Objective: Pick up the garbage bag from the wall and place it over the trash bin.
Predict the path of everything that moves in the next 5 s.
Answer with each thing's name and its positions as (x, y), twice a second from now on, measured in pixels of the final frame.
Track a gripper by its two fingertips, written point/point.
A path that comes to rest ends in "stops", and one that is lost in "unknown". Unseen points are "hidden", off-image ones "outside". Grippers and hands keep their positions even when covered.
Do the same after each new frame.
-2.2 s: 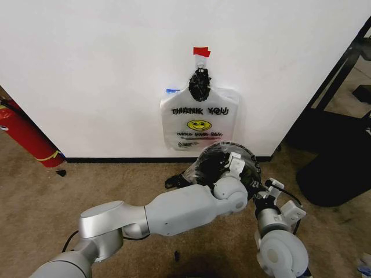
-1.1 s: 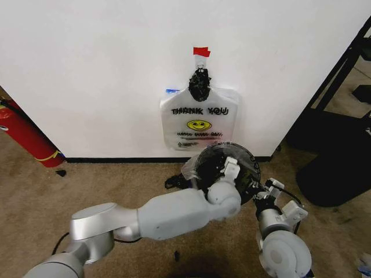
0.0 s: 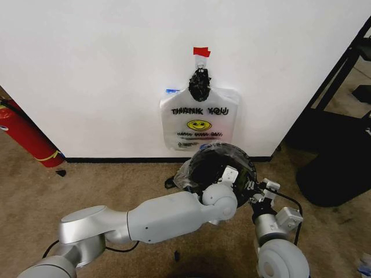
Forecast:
small round trash bin: (221, 177) (220, 179) (219, 181) (221, 181) (223, 182) (224, 183) (225, 182) stops
clear plastic garbage bag with smiley print: (219, 175) (217, 177) (216, 180) (221, 180) (224, 181) (226, 182) (227, 181) (229, 180) stops
robot's left gripper: (227, 179)/(227, 179) (231, 182)/(231, 182) (229, 182)/(229, 182) (231, 186)/(234, 187) (202, 171)/(218, 176) (174, 155)/(197, 155) (179, 167)/(196, 163) (184, 170)/(193, 168) (190, 170)/(190, 170) (191, 175)/(191, 175) (191, 179)/(193, 179)
robot's right gripper: (248, 172)/(248, 172) (243, 175)/(243, 175) (245, 176)/(245, 176) (248, 179)/(248, 179) (250, 183)/(250, 183) (249, 186)/(249, 186) (252, 186)/(251, 186) (254, 185)/(254, 185) stops

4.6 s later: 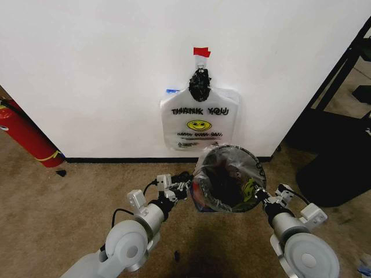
small round trash bin: (228, 180) (228, 182) (226, 188) (219, 193) (210, 194) (202, 196) (194, 197) (191, 197) stops
clear plastic garbage bag with smiley print: (231, 178) (230, 180) (229, 186) (221, 189) (212, 190) (203, 192) (194, 193) (191, 194) stops
robot's left gripper: (192, 176)/(192, 176) (187, 176)/(190, 176) (162, 178)/(177, 179) (127, 172)/(152, 172) (87, 177)/(115, 174) (76, 181)/(105, 176) (82, 185)/(110, 178) (86, 185)/(113, 179) (86, 182)/(114, 176) (95, 175)/(124, 171) (94, 175)/(124, 171)
robot's right gripper: (255, 183)/(255, 183) (254, 184)/(254, 184) (256, 188)/(256, 188) (247, 190)/(246, 190) (229, 185)/(229, 185) (219, 186)/(219, 186) (217, 187)/(213, 186) (221, 187)/(208, 181) (242, 178)/(224, 171) (273, 173)/(250, 167) (296, 180)/(267, 177)

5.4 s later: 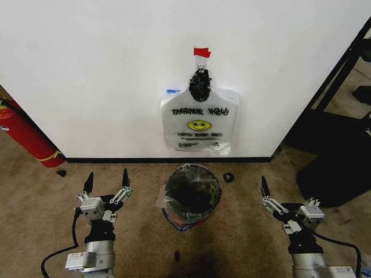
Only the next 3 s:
robot's left gripper: (93, 173)/(124, 169) (98, 173)/(129, 170) (97, 173)/(128, 169) (100, 177)/(131, 173) stops
robot's right gripper: (297, 180)/(266, 179) (295, 179)/(263, 178) (295, 180)/(264, 179) (292, 181)/(260, 181) (286, 184)/(255, 185) (283, 185)/(253, 186) (282, 185)/(252, 186)

